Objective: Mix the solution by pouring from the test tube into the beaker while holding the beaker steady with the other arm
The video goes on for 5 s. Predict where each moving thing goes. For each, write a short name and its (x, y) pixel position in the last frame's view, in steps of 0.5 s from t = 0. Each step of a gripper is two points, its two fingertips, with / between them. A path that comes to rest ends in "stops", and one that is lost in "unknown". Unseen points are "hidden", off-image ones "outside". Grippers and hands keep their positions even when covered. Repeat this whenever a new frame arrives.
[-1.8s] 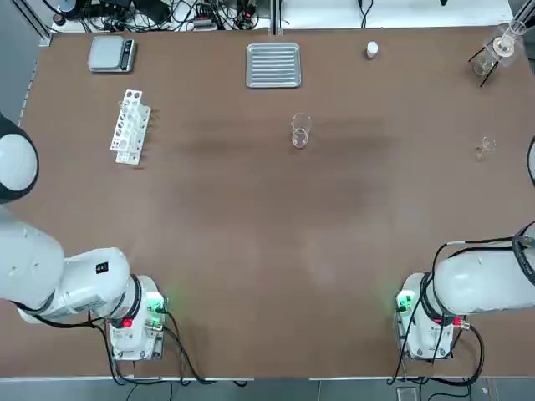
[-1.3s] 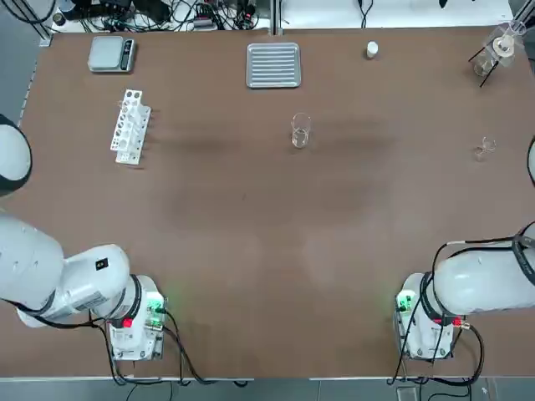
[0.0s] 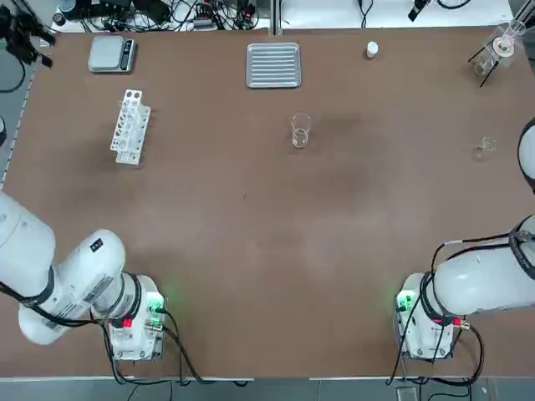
left gripper: (52, 64)/(55, 40) (74, 89)/(81, 65) (93, 104)/(101, 79) (110, 111)/(116, 88) (118, 110)/(122, 90) (122, 111)/(125, 93) (125, 113)/(128, 96) (127, 113)/(130, 99) (129, 114)/(132, 101) (131, 116)/(133, 106) (132, 116)/(134, 109)
right gripper: (411, 20)/(415, 8) (385, 45)/(387, 24) (366, 66)/(367, 42) (353, 85)/(353, 64) (338, 102)/(336, 80) (330, 122)/(329, 99) (325, 130)/(324, 107) (319, 135)/(320, 112) (314, 139)/(315, 116) (311, 141)/(312, 118) (309, 143)/(310, 119)

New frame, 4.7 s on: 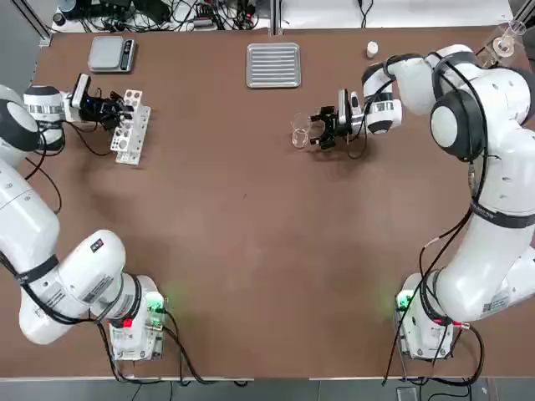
glass test tube: (126, 114) (128, 114) (127, 111) (125, 107) (123, 104) (121, 101) (123, 95) (127, 87) (130, 79) (157, 75) (183, 72)
left gripper: (132, 117)/(134, 109) (132, 115)/(134, 109) (130, 112)/(132, 105) (128, 107)/(130, 100) (126, 103)/(128, 96) (124, 100)/(126, 93) (125, 94)/(128, 87) (129, 86)/(132, 79) (133, 78)/(135, 71) (159, 74)/(162, 67) (186, 71)/(189, 63)

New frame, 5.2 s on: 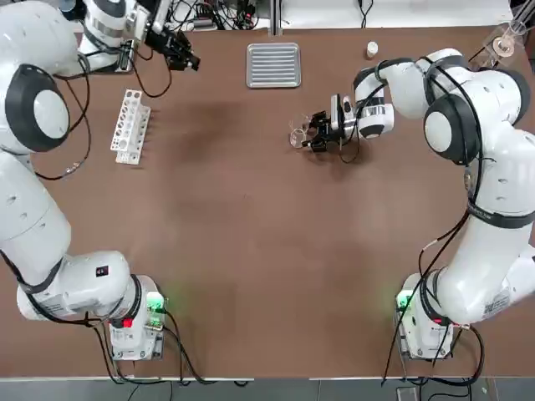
glass test tube: (193, 71) (222, 73) (248, 83) (261, 96) (270, 104) (274, 105) (276, 108) (278, 111) (280, 113) stops
left gripper: (196, 69)/(200, 62) (227, 71)/(230, 64) (253, 80)/(257, 74) (267, 95)/(271, 89) (278, 105)/(281, 99) (283, 108)/(285, 102) (284, 112)/(285, 105) (284, 116)/(286, 108) (285, 120)/(286, 111) stops

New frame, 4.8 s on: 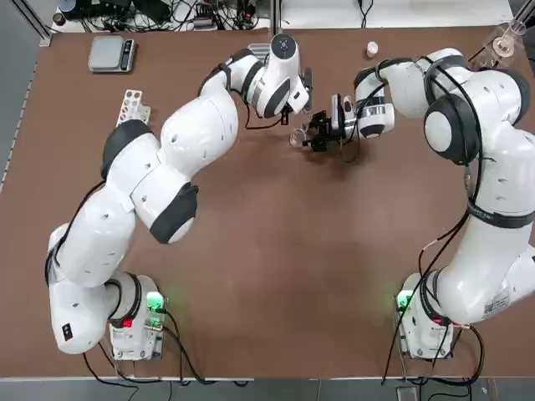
glass test tube: (283, 114) (284, 114) (284, 115) (285, 115) (285, 116) (285, 116) (286, 116) (288, 118) (282, 111) (251, 79) (221, 47)
left gripper: (285, 123)/(288, 114) (284, 122)/(288, 113) (284, 123)/(289, 115) (285, 124)/(289, 115) (285, 124)/(290, 116) (285, 124)/(290, 116) (286, 124)/(291, 116) (288, 126)/(293, 118) (282, 118)/(287, 110) (253, 82)/(257, 75) (223, 46)/(227, 39)

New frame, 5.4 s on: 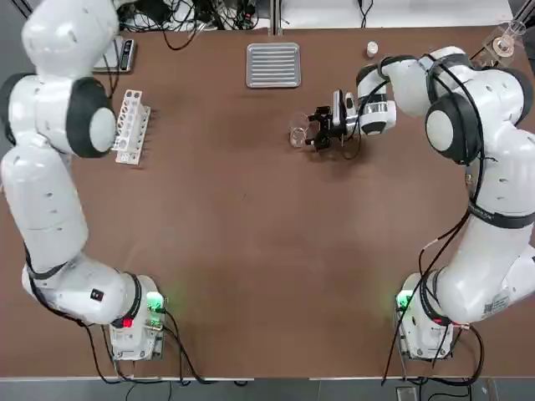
glass test tube: (197, 21) (168, 28) (152, 47) (131, 69) (117, 91) (114, 101) (111, 103) (111, 102) (113, 102) (117, 103) (119, 104)
left gripper: (199, 18)/(203, 11) (170, 23)/(173, 16) (156, 41)/(160, 33) (132, 67)/(135, 59) (117, 92)/(120, 84) (115, 105)/(117, 96) (112, 106)/(114, 97) (112, 104)/(114, 96) (114, 104)/(116, 96) (119, 105)/(120, 97) (121, 105)/(122, 98)
right gripper: (305, 142)/(308, 118) (309, 137)/(312, 113) (319, 132)/(321, 108) (335, 116)/(336, 92) (346, 97)/(347, 73) (353, 68)/(355, 49) (368, 45)/(373, 37) (388, 32)/(404, 28) (405, 21)/(429, 18) (418, 12)/(445, 8) outside

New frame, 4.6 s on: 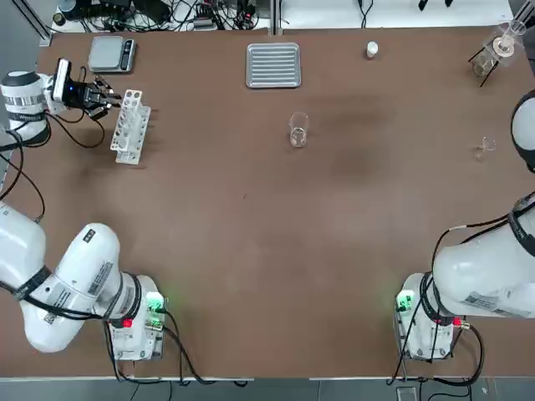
glass test tube: (118, 104) (120, 104) (121, 104) (123, 105) (125, 108) (126, 110) stops
left gripper: (120, 105)/(121, 98) (121, 105)/(123, 98) (123, 105)/(124, 98) (125, 105)/(126, 98) (127, 108)/(128, 102) (129, 112)/(130, 104) (131, 115)/(133, 104) (133, 118)/(135, 105) (120, 102)/(124, 84) (104, 82)/(111, 58) (91, 66)/(99, 38)

